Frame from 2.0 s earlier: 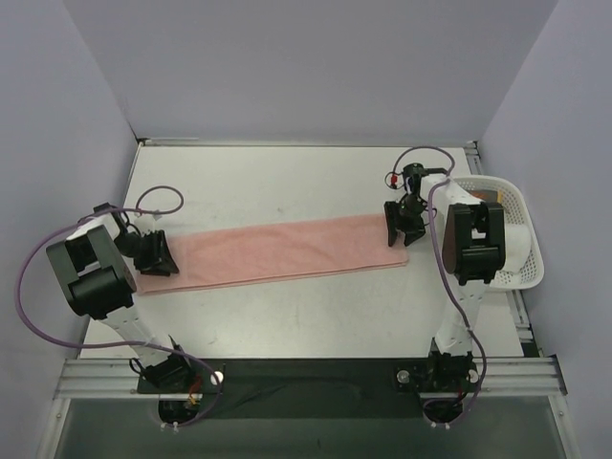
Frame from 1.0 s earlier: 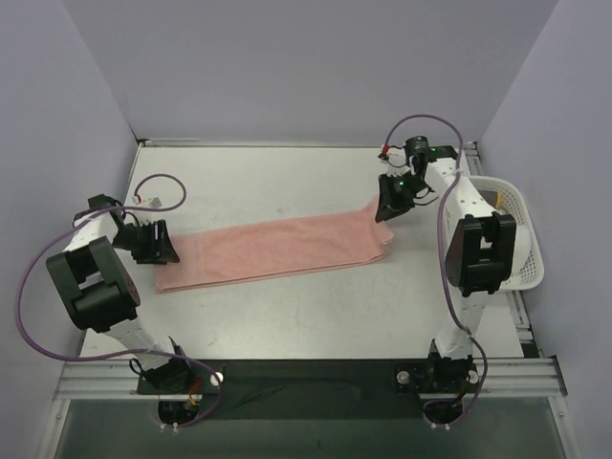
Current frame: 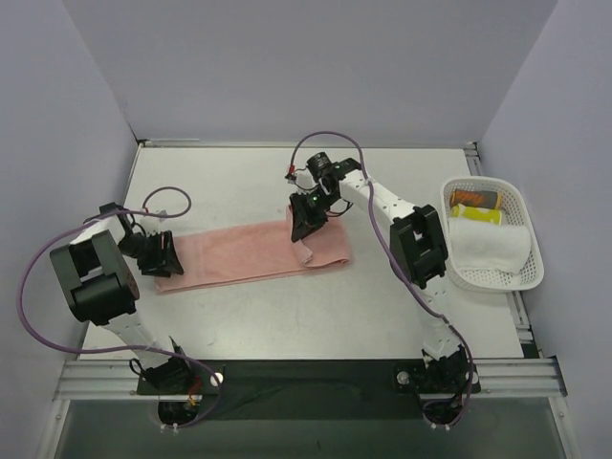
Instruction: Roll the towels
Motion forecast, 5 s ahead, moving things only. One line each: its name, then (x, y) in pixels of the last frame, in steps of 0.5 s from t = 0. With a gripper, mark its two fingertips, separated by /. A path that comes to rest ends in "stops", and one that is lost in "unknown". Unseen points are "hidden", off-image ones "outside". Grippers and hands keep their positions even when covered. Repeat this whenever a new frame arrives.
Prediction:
pink towel: (254, 251) (251, 251) (250, 251) (250, 251) (250, 251) (256, 251) (269, 247) (283, 243) (289, 245) (294, 234) (294, 234)
robot's left gripper: (170, 275)/(184, 271) (170, 275)/(184, 271) (170, 275)/(184, 271) (170, 275)/(184, 271) (174, 272)/(187, 270) (177, 269)/(189, 267) (202, 219)/(215, 220) (205, 224)/(218, 225) (237, 219)/(248, 220) (246, 201)/(257, 204) (245, 251)/(251, 272)
robot's right gripper: (294, 241)/(295, 241) (284, 248)/(285, 248) (277, 248)/(278, 248) (274, 247)/(275, 247) (273, 244)/(280, 243) (321, 243)/(324, 244) (321, 286)/(325, 286) (341, 250)/(348, 250) (336, 283)/(342, 285) (338, 273)/(346, 276) (304, 255)/(311, 256)

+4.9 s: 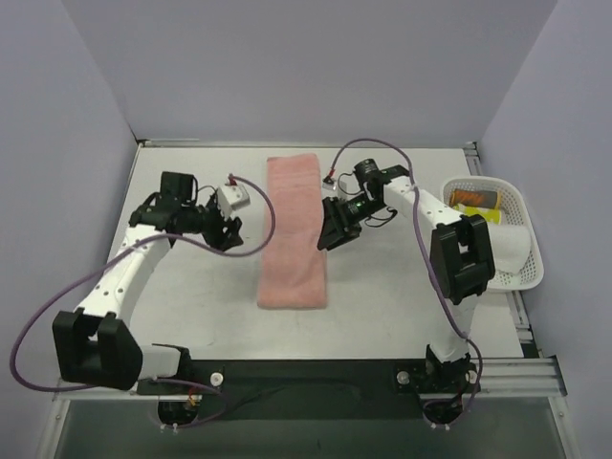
pink towel: (294, 234) (295, 234) (295, 236) (299, 246) (297, 235) (299, 231) stops
robot's left gripper: (233, 224)/(243, 242) (270, 292)/(267, 315) (275, 302)/(275, 303) (281, 308)/(281, 310) (280, 266)/(281, 266) (281, 264)/(282, 265) (280, 262)/(282, 263) (250, 247)/(259, 254) (285, 266)/(286, 296) (291, 275)/(291, 282) (292, 277)/(292, 281)
robot's right gripper: (319, 249)/(326, 250) (302, 278)/(308, 280) (306, 280)/(308, 281) (314, 252)/(316, 252) (308, 269)/(310, 269) (322, 238)/(330, 239) (309, 270)/(315, 271) (313, 273)/(317, 275) (311, 275)/(313, 276) (312, 274)/(314, 275) (351, 215)/(365, 213)

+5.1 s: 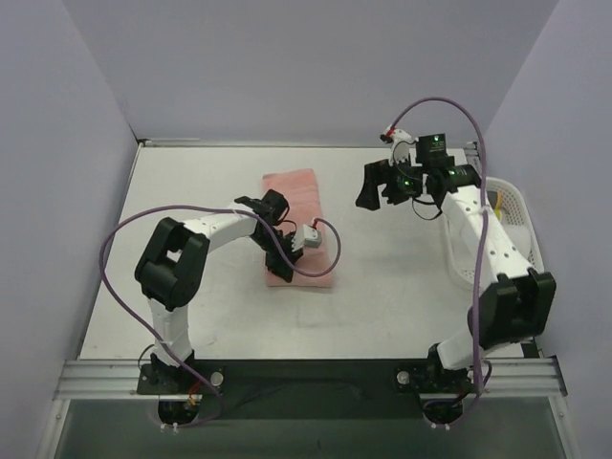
pink towel: (296, 230) (293, 232) (287, 242) (287, 242) (287, 247) (289, 255) (290, 256) (292, 255) (292, 255) (293, 253) (298, 247)
robot's left gripper: (291, 278)/(291, 281) (290, 280)/(290, 282) (288, 291)/(288, 291) (286, 290)/(287, 289) (279, 281)/(281, 279) (226, 248)/(230, 249) (244, 265)/(249, 281) (276, 286)/(275, 307) (282, 270)/(281, 298) (284, 284)/(283, 298) (290, 277)/(290, 288)
robot's right gripper: (357, 204)/(381, 196) (335, 236)/(353, 201) (311, 305)/(309, 273) (292, 296)/(290, 279) (287, 285)/(287, 283) (290, 295)/(291, 293) (289, 292)/(289, 291) (287, 290)/(288, 290) (287, 289)/(288, 289) (289, 287)/(290, 288) (322, 241)/(330, 241)

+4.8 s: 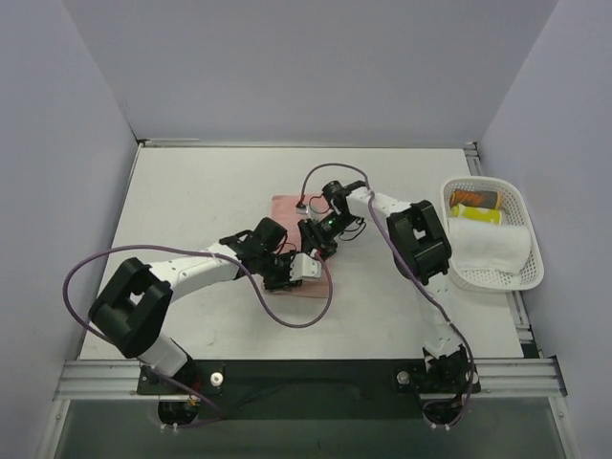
pink towel: (298, 248) (298, 246) (292, 251) (288, 258) (287, 265) (285, 275) (285, 281) (287, 278) (288, 277) (292, 271) (296, 268)
robot's left gripper: (290, 278)/(290, 291) (291, 276)/(291, 285) (288, 283)/(291, 285) (284, 291)/(287, 291) (276, 287)/(281, 286) (231, 239)/(238, 239) (246, 278)/(249, 299) (272, 287)/(267, 314) (282, 281)/(277, 307) (287, 288)/(286, 297) (293, 278)/(294, 283)
robot's right gripper: (302, 267)/(309, 268) (359, 234)/(375, 226) (340, 305)/(344, 276) (307, 302)/(305, 275) (297, 292)/(297, 289) (294, 304)/(294, 302) (291, 302)/(292, 302) (293, 297)/(295, 297) (295, 297)/(296, 298) (302, 284)/(309, 286) (352, 251)/(361, 245)

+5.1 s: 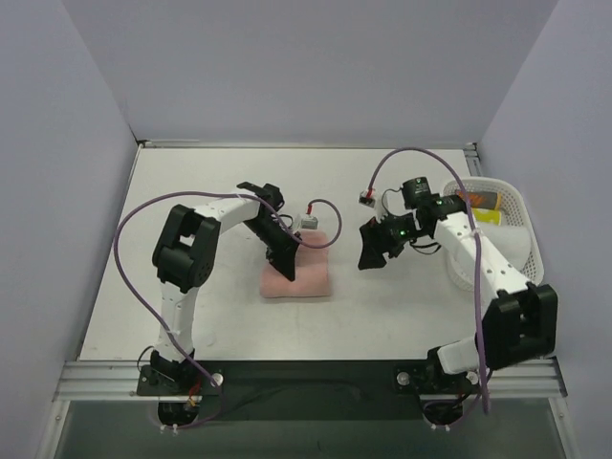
pink towel: (296, 268) (294, 274) (291, 278) (288, 287) (295, 298) (298, 299) (301, 299) (306, 297) (311, 290) (312, 285) (311, 283)
robot's left gripper: (293, 276)/(294, 280) (291, 285)/(293, 286) (289, 289)/(291, 289) (274, 282)/(278, 283) (235, 246)/(244, 256) (273, 283)/(272, 308) (293, 303)/(291, 311) (297, 302)/(295, 310) (306, 292)/(304, 300) (305, 285)/(305, 289) (300, 275)/(302, 275)
robot's right gripper: (359, 266)/(369, 256) (322, 298)/(324, 265) (308, 305)/(305, 281) (300, 295)/(299, 291) (308, 304)/(308, 303) (310, 299)/(311, 299) (311, 297)/(313, 295) (307, 287)/(312, 287) (306, 277)/(312, 277) (341, 232)/(347, 228) (335, 279)/(339, 262)

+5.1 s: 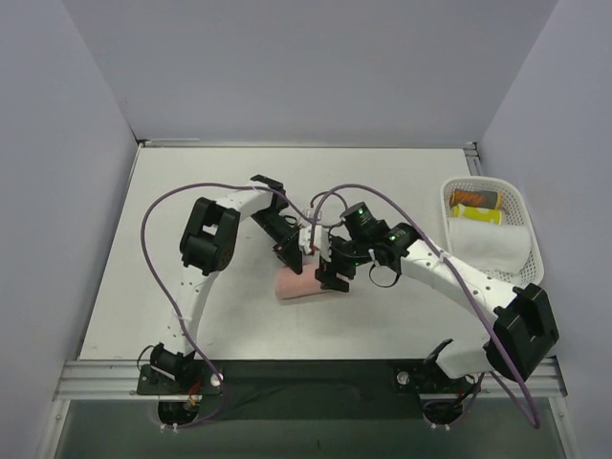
pink towel: (311, 282) (306, 279) (307, 274) (309, 269) (309, 269) (309, 268) (309, 269) (310, 270) (311, 268) (325, 265) (379, 262)
robot's left gripper: (300, 275)/(302, 275) (286, 269)/(291, 267) (261, 271)/(272, 266) (272, 269)/(282, 261) (277, 266)/(284, 257) (282, 265)/(284, 261) (285, 262)/(287, 258) (287, 262)/(289, 258) (288, 263)/(290, 257) (287, 260)/(294, 241) (282, 244)/(289, 223)
robot's right gripper: (323, 285)/(324, 264) (315, 282)/(314, 269) (312, 272)/(313, 263) (314, 271)/(316, 262) (312, 270)/(315, 260) (313, 271)/(317, 257) (316, 287)/(316, 257) (317, 284)/(314, 254) (319, 283)/(316, 253) (324, 267)/(323, 255) (371, 258)/(369, 245)

